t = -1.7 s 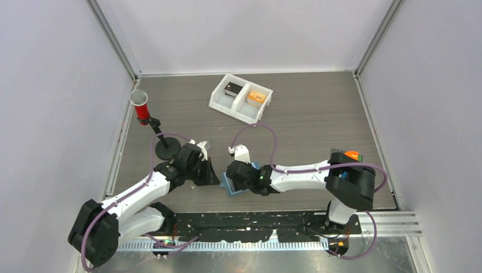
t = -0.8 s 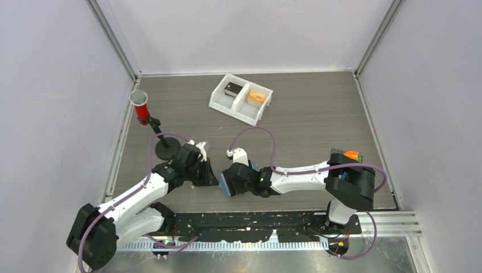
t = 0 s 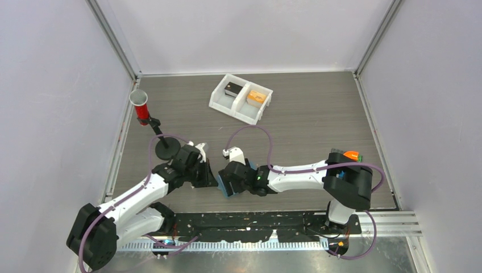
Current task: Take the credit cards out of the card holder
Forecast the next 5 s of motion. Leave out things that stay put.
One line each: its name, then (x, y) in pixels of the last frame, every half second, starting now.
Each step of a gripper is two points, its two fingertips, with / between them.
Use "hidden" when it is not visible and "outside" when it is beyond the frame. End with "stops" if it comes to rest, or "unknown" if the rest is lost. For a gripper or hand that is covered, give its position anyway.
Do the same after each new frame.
robot's left gripper: (216, 184)/(217, 184) (215, 184)/(215, 184) (214, 184)/(214, 184) (214, 185)/(214, 185) (212, 187)/(212, 187) (210, 175)/(217, 175) (217, 175)/(223, 174) (225, 173)/(232, 172) (232, 174)/(237, 172) stops
robot's right gripper: (227, 187)/(242, 179) (226, 186)/(240, 179) (229, 183)/(243, 177) (232, 181)/(246, 174) (245, 172)/(259, 167) (250, 166)/(261, 162) (244, 173)/(251, 170) (245, 176)/(250, 174) stops

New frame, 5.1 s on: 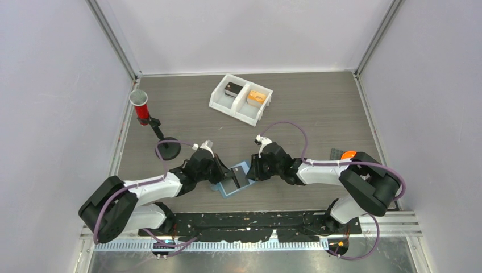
first black credit card: (240, 176) (233, 179) (229, 176) (236, 172) (238, 173) (239, 179) (240, 184) (240, 187) (243, 173) (247, 131) (241, 106)
robot's left gripper: (233, 174)/(233, 174) (228, 176)/(228, 176) (223, 172)/(223, 172) (230, 169)/(230, 169) (231, 167)/(233, 167) (224, 165)/(230, 166) (229, 175)/(233, 177) (232, 178)/(233, 179) (233, 170)/(234, 170) (243, 127)/(243, 127) (236, 96)/(236, 96)
robot's right gripper: (247, 176)/(251, 175) (248, 176)/(252, 175) (245, 175)/(252, 171) (242, 177)/(246, 169) (242, 175)/(243, 174) (244, 182)/(244, 181) (243, 187)/(243, 187) (243, 190)/(243, 189) (244, 189)/(244, 179) (258, 166)/(269, 152) (263, 155)/(278, 145)

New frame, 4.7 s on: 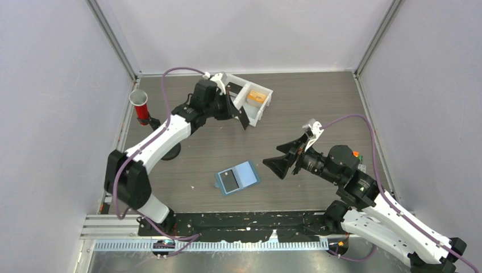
first black credit card: (243, 118) (240, 99) (238, 81) (237, 79) (236, 85) (236, 86) stops
robot's left gripper: (239, 113)/(239, 113) (235, 85)/(236, 85) (233, 75)/(233, 75) (231, 75)/(232, 75) (231, 83)/(232, 83) (230, 82)/(234, 80) (228, 84)/(233, 82) (225, 81)/(232, 79) (231, 129)/(239, 128) (213, 166)/(223, 165) (210, 179)/(220, 177)
robot's right gripper: (263, 159)/(276, 147) (260, 155)/(276, 146) (258, 154)/(275, 146) (255, 152)/(272, 145) (254, 150)/(271, 143) (253, 148)/(271, 141) (253, 148)/(270, 141) (251, 150)/(269, 144) (253, 156)/(268, 152) (252, 171)/(259, 169) (244, 173)/(248, 172)

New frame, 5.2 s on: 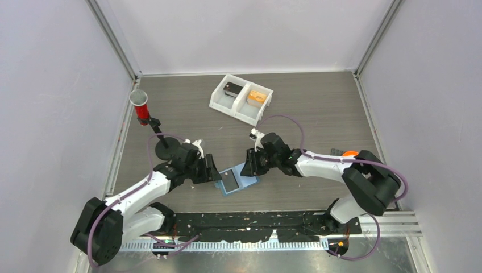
robot's left gripper: (211, 179)/(221, 177) (218, 178)/(223, 176) (221, 178)/(221, 178) (222, 178)/(222, 178) (222, 178)/(223, 178) (222, 179)/(222, 179) stops

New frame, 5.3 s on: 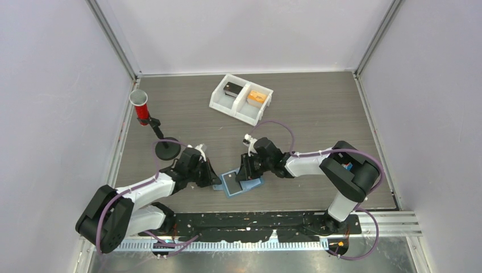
second black credit card: (233, 183) (233, 183) (235, 182) (241, 181) (249, 179) stops
robot's left gripper: (220, 182)/(221, 181) (221, 181)/(221, 181) (221, 182)/(221, 181) (221, 182)/(221, 182) (213, 185)/(220, 183) (216, 176)/(224, 175) (233, 177)/(236, 176) (241, 175)/(242, 175) stops
robot's right gripper: (236, 179)/(239, 178) (236, 179)/(238, 179) (240, 180)/(240, 180) (246, 175)/(247, 175) (253, 170)/(253, 169) (253, 168)/(257, 167) (252, 172)/(258, 172) (252, 172)/(256, 172) stops

